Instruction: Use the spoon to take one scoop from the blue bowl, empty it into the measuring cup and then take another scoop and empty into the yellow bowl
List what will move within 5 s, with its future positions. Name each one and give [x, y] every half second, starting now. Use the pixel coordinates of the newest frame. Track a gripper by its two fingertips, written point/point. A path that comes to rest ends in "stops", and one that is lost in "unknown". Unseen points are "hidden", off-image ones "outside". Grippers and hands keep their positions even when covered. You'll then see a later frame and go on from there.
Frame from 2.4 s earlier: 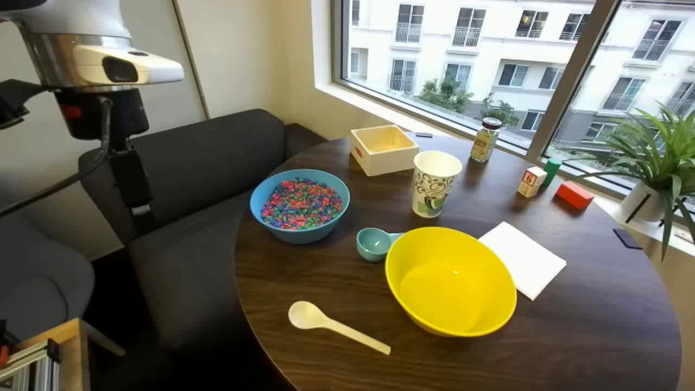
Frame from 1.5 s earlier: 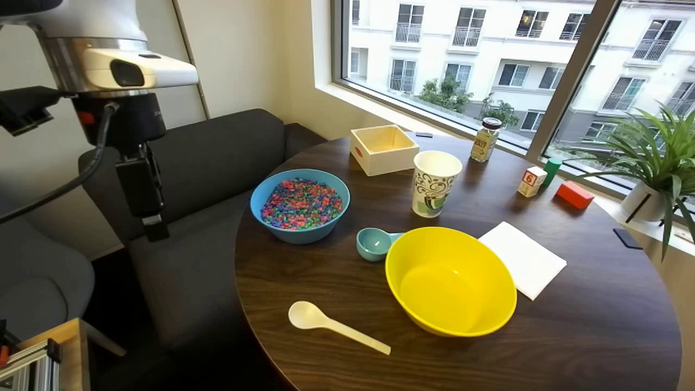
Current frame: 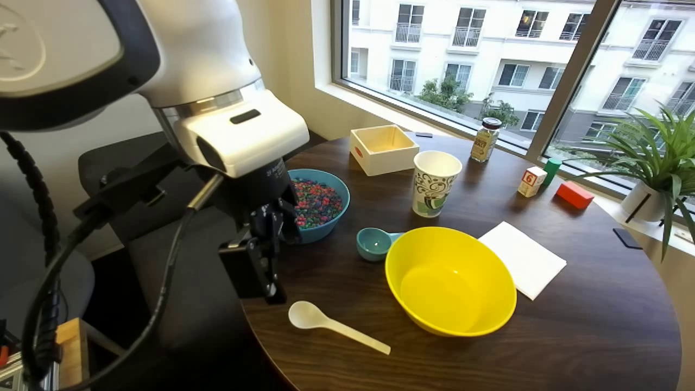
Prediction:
cream plastic spoon: [332, 326] [332, 326] [332, 326] [332, 326] [332, 326] [333, 314] [333, 302] [332, 258] [331, 216] [337, 205] [338, 187]
gripper: [281, 301]/[296, 246] [317, 341]/[329, 278] [332, 362]/[342, 298] [343, 361]/[350, 313] [348, 364]/[355, 316] [353, 342]/[354, 331] [356, 328]/[357, 319] [354, 268]/[355, 261] [352, 220]/[353, 214] [359, 210]/[359, 204] [359, 187]/[358, 182]

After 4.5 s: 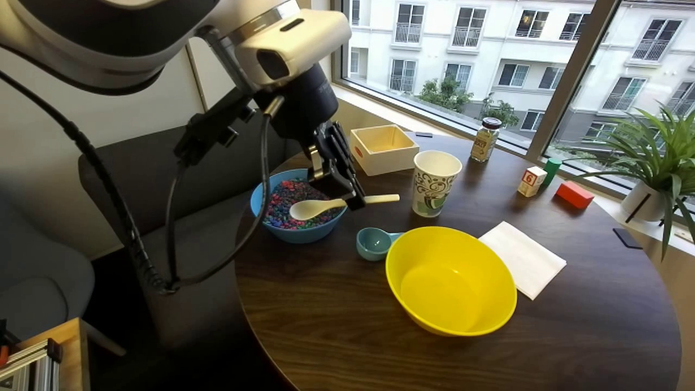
cream plastic spoon: [338, 203] [338, 187] [339, 188] [338, 189] [334, 189] [329, 190] [325, 191] [323, 194] [323, 198] [326, 199] [329, 193]
gripper: [360, 208]/[360, 202] [359, 186]/[358, 182] [357, 184]/[356, 181] [355, 184]/[354, 181] [352, 182]/[351, 180] [345, 183]/[344, 181] [338, 184]/[337, 182] [335, 188]/[333, 186] [335, 196]/[335, 193] [341, 200]/[340, 197] [343, 195]/[342, 191]

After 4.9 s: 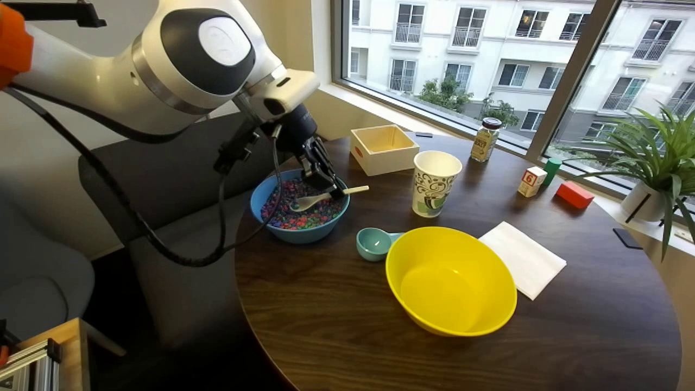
cream plastic spoon: [327, 195] [346, 181] [374, 189] [394, 193] [402, 196] [405, 199] [406, 202] [407, 197] [406, 194] [405, 194] [405, 201]
scoop of colourful beads: [295, 206] [313, 191] [339, 200] [358, 210] [366, 217] [369, 224] [373, 228] [378, 225] [379, 222] [379, 221] [377, 232]
gripper: [341, 197]/[341, 193] [363, 180]/[363, 176] [394, 188]/[394, 184] [420, 191]/[419, 187] [420, 192]/[418, 188] [420, 196]/[418, 193] [422, 197]/[420, 195] [423, 191]/[421, 188] [421, 187]/[419, 185] [419, 186]/[417, 184] [418, 192]/[416, 191]

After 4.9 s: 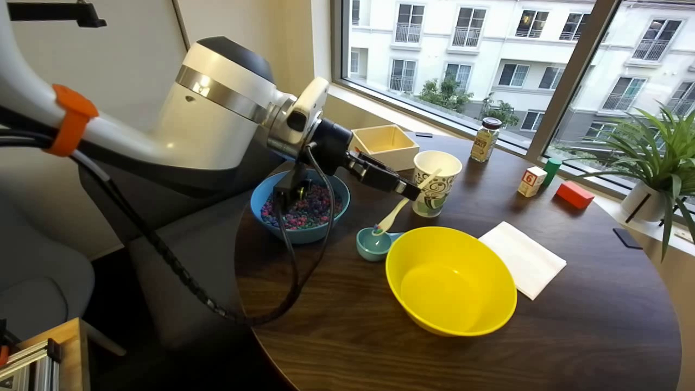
cream plastic spoon: [405, 201] [404, 198] [406, 188] [405, 187] [405, 186] [403, 179] [387, 162] [363, 153] [350, 153] [339, 158] [330, 168]
scoop of colourful beads: [377, 230] [377, 241] [376, 248] stops
gripper: [418, 193]/[416, 191] [416, 188]/[415, 187] [417, 178]/[415, 177] [414, 177]/[413, 176] [414, 175]/[413, 175] [417, 168]/[415, 167] [407, 151]/[406, 149] [369, 142]/[369, 140] [367, 143]/[366, 142] [348, 150]/[348, 149] [341, 161]/[340, 159]

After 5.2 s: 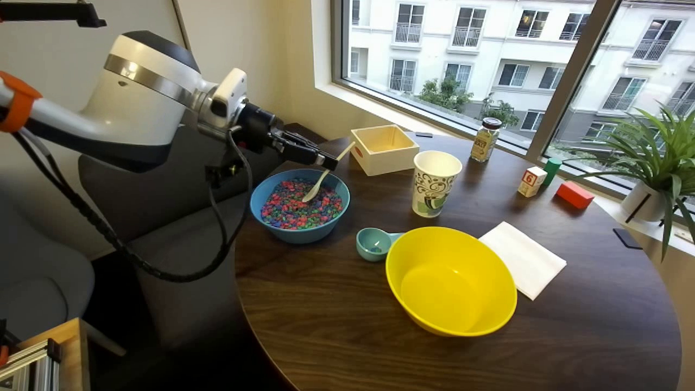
cream plastic spoon: [327, 172] [320, 176] [317, 179] [319, 183] [323, 185] [330, 188] [337, 182] [351, 170] [379, 176] [419, 200] [463, 215]
scoop of colourful beads: [301, 205] [301, 205] [301, 205] [301, 205] [301, 205] [304, 204] [312, 195] [326, 181] [350, 186] [381, 209] [417, 232]
gripper: [336, 164]/[336, 162] [329, 167]/[329, 166] [328, 170]/[328, 169] [328, 176]/[328, 174] [334, 180]/[334, 177] [342, 184]/[343, 181] [350, 177]/[351, 174] [364, 169]/[366, 165] [396, 175]/[399, 170] [436, 202]/[439, 196] [485, 216]/[486, 210]

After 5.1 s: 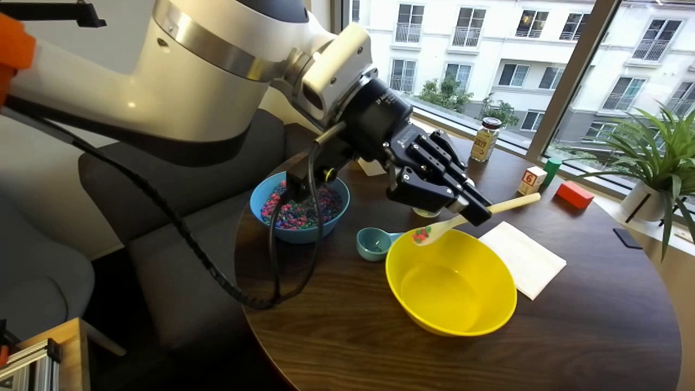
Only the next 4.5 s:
cream plastic spoon: [469, 217] [484, 210] [490, 193] [492, 171] [490, 167] [471, 187] [449, 210] [426, 232] [382, 227] [351, 241]
scoop of colourful beads: [421, 235] [437, 242] [418, 286] [420, 291] stops
gripper: [487, 217]/[489, 210] [502, 206]/[502, 201] [507, 182]/[506, 179] [506, 158]/[504, 156] [504, 150]/[503, 148] [500, 185]/[500, 181] [486, 218]/[489, 212] [444, 238]/[448, 232] [399, 236]/[403, 231] [368, 252]/[372, 246]

